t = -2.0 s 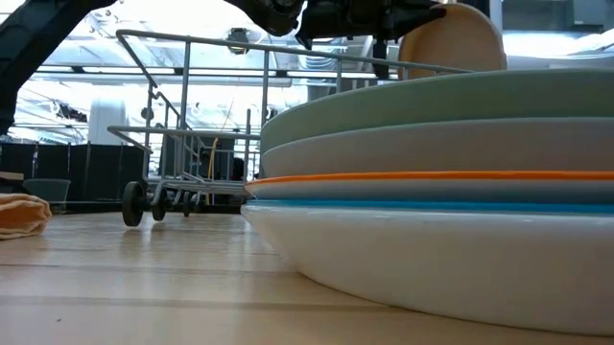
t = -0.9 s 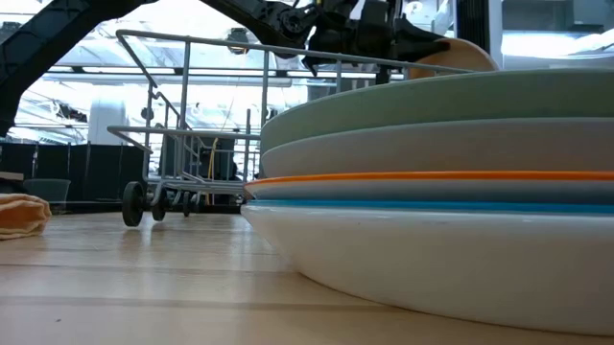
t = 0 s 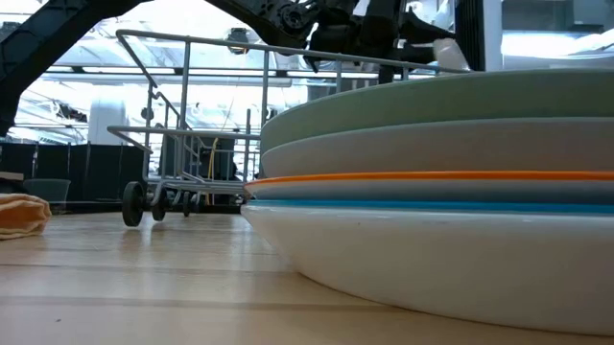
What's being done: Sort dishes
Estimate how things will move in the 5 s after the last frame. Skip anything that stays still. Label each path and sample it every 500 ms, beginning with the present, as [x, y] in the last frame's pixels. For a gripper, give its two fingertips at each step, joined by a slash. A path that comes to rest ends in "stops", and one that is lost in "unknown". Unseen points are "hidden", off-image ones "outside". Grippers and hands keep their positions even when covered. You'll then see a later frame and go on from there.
beige plate: [448, 92] [442, 102] [450, 104] [457, 106] [467, 103] [472, 93] [474, 85] [474, 80] [473, 75] [471, 78] [467, 94]
left gripper: [436, 58]/[457, 36] [434, 65]/[448, 51] [444, 66]/[454, 55] [454, 66]/[460, 59] [464, 61]/[466, 58] [466, 48]/[468, 45] [465, 38]/[466, 35] [461, 32]/[464, 27] [462, 26]/[464, 21] [459, 34]/[463, 29] [452, 63]/[458, 58]

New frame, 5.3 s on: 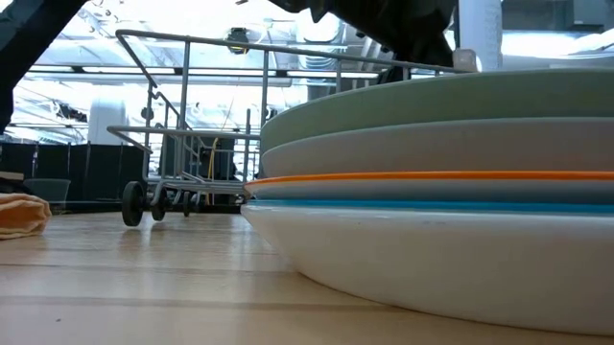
beige plate: [464, 103] [440, 107] hidden hidden hidden hidden hidden hidden hidden hidden hidden
gray wire dish rack: [312, 132] [312, 132] [312, 132] [312, 132] [312, 132] [317, 135] [331, 130] [347, 128] stops
left gripper: [447, 80]/[455, 76] [420, 84]/[440, 78] [389, 95]/[426, 87] [363, 103]/[402, 95] [350, 107]/[393, 98] [343, 111]/[376, 106] [353, 110]/[380, 105] [360, 104]/[384, 101] [351, 105]/[379, 99] [336, 104]/[363, 97] [314, 101]/[331, 95]
right gripper: outside outside outside outside outside outside outside outside outside [472, 29]/[473, 23] [449, 65]/[463, 61]

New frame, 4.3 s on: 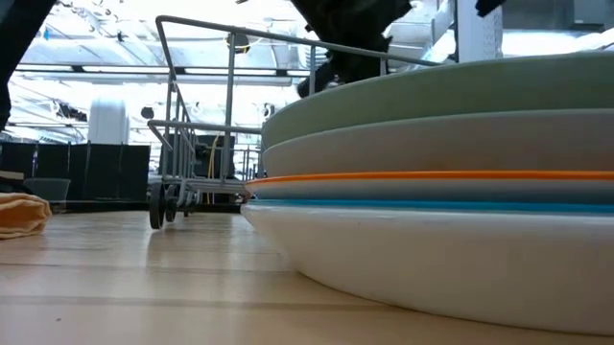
left gripper: [345, 105]/[376, 98] [323, 102]/[344, 96] [300, 99]/[311, 94] [287, 94]/[291, 90] [286, 85]/[291, 82] [288, 80]/[293, 76] [296, 63]/[302, 59] [302, 46]/[308, 42] outside outside outside
right gripper: [481, 15]/[477, 8] [458, 51]/[467, 46] [436, 86]/[457, 84] [421, 109]/[449, 109] [419, 113]/[443, 113] [422, 113]/[437, 112] [436, 60]/[443, 57] [447, 10]/[453, 5] outside outside outside

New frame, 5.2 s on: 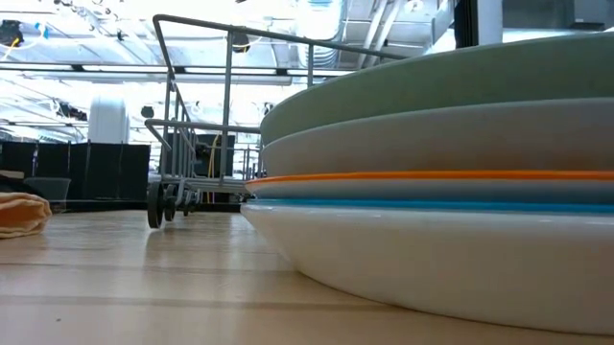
beige plate: hidden hidden hidden hidden hidden [439, 27] [438, 33] [436, 42] [434, 50] [442, 28] [446, 25]
left gripper: outside outside outside outside outside [421, 35]/[416, 32] [415, 46]/[411, 41] [408, 58]/[405, 52] [401, 71]/[399, 63] [421, 45]/[417, 39] outside

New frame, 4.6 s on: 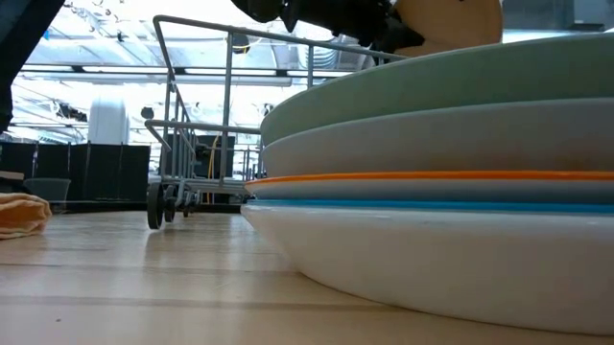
beige plate: [444, 24] [447, 25] [449, 27] [454, 17] [443, 16] [418, 27] [430, 48] [432, 45] [436, 10] [457, 13] [496, 42]
left gripper: [425, 40]/[420, 34] outside outside [310, 13]/[309, 9] [261, 14]/[265, 10] [219, 27]/[225, 24] [183, 41]/[196, 42] [162, 47]/[179, 47] [176, 51]/[192, 44] [191, 27]/[200, 23] [210, 25]/[217, 22]
right gripper: outside outside outside outside outside [451, 8]/[457, 3] [454, 23]/[461, 18] [455, 20]/[461, 15] outside [482, 3]/[487, 0] [516, 27]/[522, 23]

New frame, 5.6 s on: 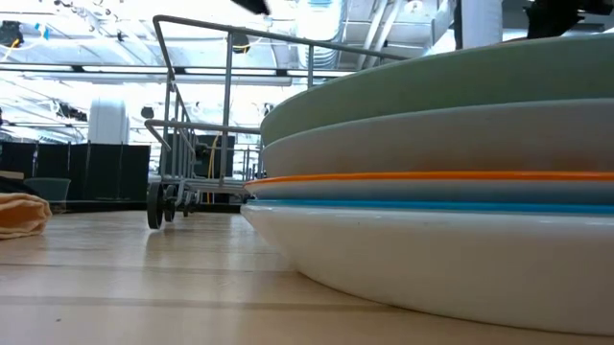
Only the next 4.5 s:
beige plate: [508, 69] [484, 69] [464, 66] [451, 63] [447, 63] [459, 40] [472, 24] [474, 31] [462, 67] [473, 80]
left gripper: [263, 14]/[270, 12] [364, 26]/[359, 22] [422, 35]/[411, 30] [414, 41]/[411, 24] [413, 45]/[415, 10] [417, 19]/[420, 4] [420, 3]/[424, 0] [435, 1]/[435, 0] [455, 22]/[451, 16] [472, 35]/[467, 28]
right gripper: [525, 56]/[531, 52] [504, 48]/[512, 44] [485, 41]/[493, 36] [472, 37]/[479, 32] [470, 38]/[481, 31] outside outside outside outside outside

